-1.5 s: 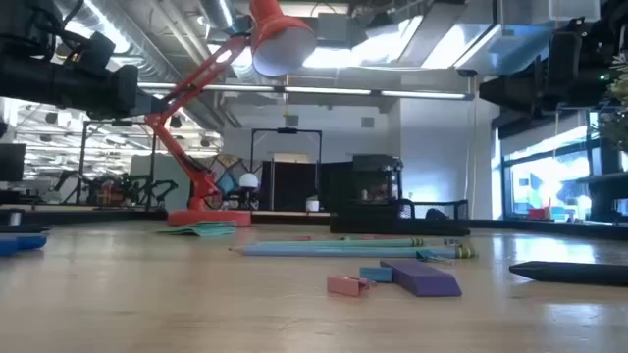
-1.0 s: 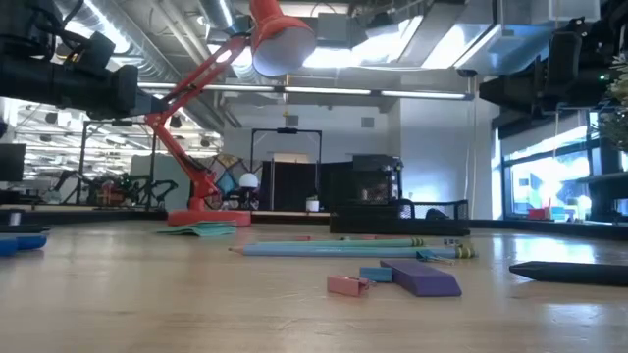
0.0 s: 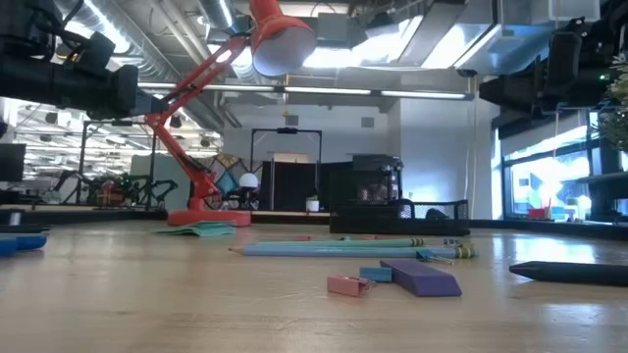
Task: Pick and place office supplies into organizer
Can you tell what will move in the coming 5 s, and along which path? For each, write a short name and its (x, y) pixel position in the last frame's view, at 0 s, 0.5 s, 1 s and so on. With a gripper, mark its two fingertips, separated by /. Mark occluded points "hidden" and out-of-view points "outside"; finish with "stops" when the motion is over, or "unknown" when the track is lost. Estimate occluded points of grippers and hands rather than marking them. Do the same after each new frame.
robot's left gripper: (168, 109)/(170, 109) (168, 109)/(170, 109) (168, 109)/(170, 109) (168, 109)/(170, 109) (168, 109)/(170, 109) (168, 108)/(170, 108) (168, 109)/(169, 108) (168, 109)/(169, 108) (168, 109)/(169, 108) (179, 97)/(179, 93) (179, 93)/(179, 89)

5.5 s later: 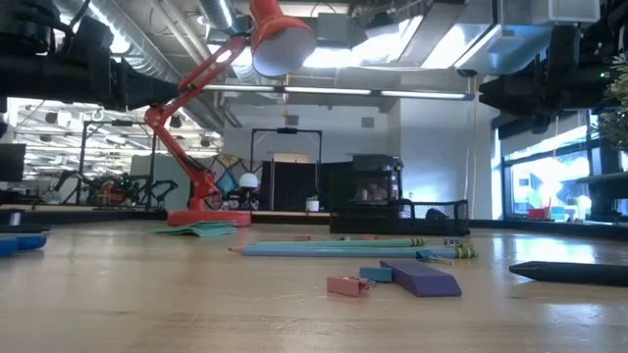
robot's left gripper: (179, 95)/(179, 91) (178, 73)/(176, 67) (207, 85)/(203, 80) (195, 120)/(197, 117) (73, 154)/(81, 159) (28, 185)/(44, 192) outside/(19, 232) (2, 234)/(21, 239) (17, 235)/(31, 240) (24, 237)/(33, 240) (31, 237)/(34, 239)

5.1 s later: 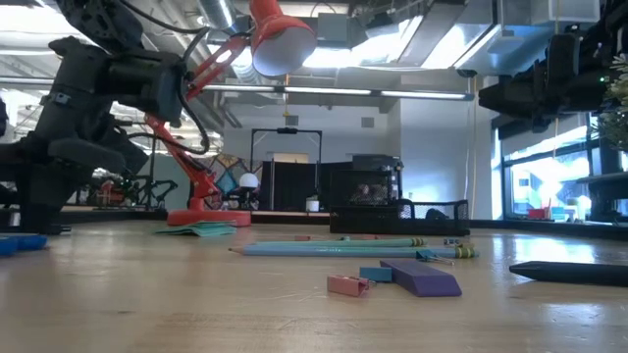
black pen: (25, 229) (67, 210) (294, 121) (329, 116) (356, 117) (355, 151) (358, 192) (365, 190) stops
robot's left gripper: (34, 236)/(37, 238) (144, 198)/(146, 198) (311, 99)/(312, 97) (338, 73)/(339, 72) (356, 87)/(358, 87) (356, 120)/(357, 120) (353, 138)/(353, 138) (353, 136)/(353, 136) (306, 158)/(306, 158) (235, 216)/(235, 216) (217, 219)/(217, 219)

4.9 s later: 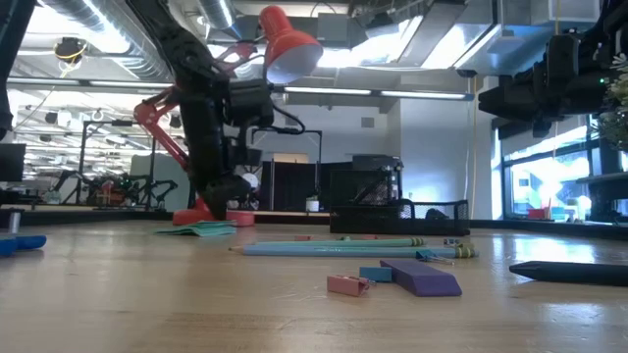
robot's left gripper: (221, 220)/(221, 220) (204, 222)/(204, 222) (215, 192)/(215, 193) (196, 171)/(194, 166) (132, 160)/(123, 143) (14, 203)/outside (6, 220)/outside (19, 221)/outside outside outside outside

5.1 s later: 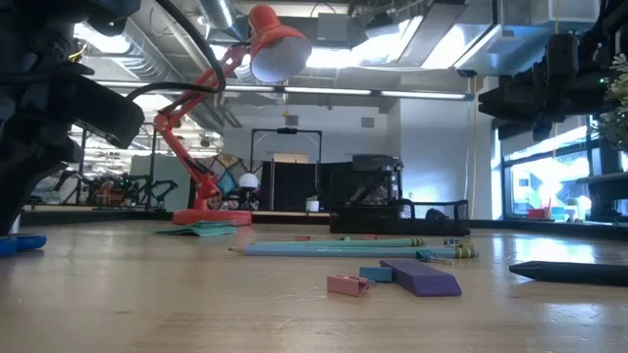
blue-handled scissors: (12, 244) (12, 244) (22, 224) (175, 115) (293, 77) (344, 92) (363, 119) (357, 135) (353, 149) (354, 167) (356, 175)
robot's left gripper: outside outside (32, 228)/(24, 229) (223, 95)/(223, 87) (325, 32)/(327, 29) (351, 53)/(355, 52) (373, 87)/(378, 88) (365, 99)/(371, 100) (360, 110)/(365, 111) (369, 133)/(375, 136) (369, 144)/(375, 147)

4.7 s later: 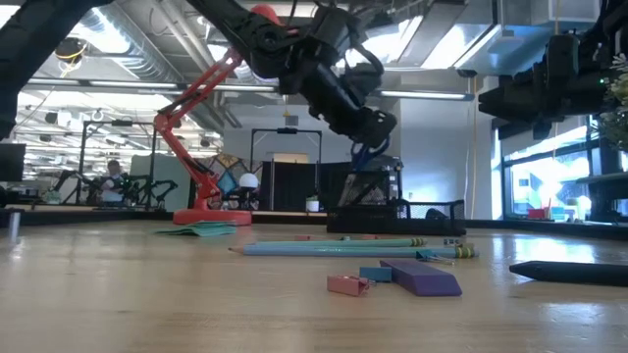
blue-handled scissors: (355, 175) (357, 176) (362, 180) (370, 179) (373, 178) (373, 178) (373, 178) (373, 178) hidden hidden hidden
robot's left gripper: (369, 140)/(375, 142) (371, 145)/(377, 148) (371, 145)/(379, 149) (375, 143)/(382, 147) (376, 112)/(381, 116) (394, 115)/(399, 111) (402, 166)/(409, 161) (420, 195)/(429, 191) (414, 221)/(424, 221) (421, 246)/(431, 246) (395, 259)/(401, 260)

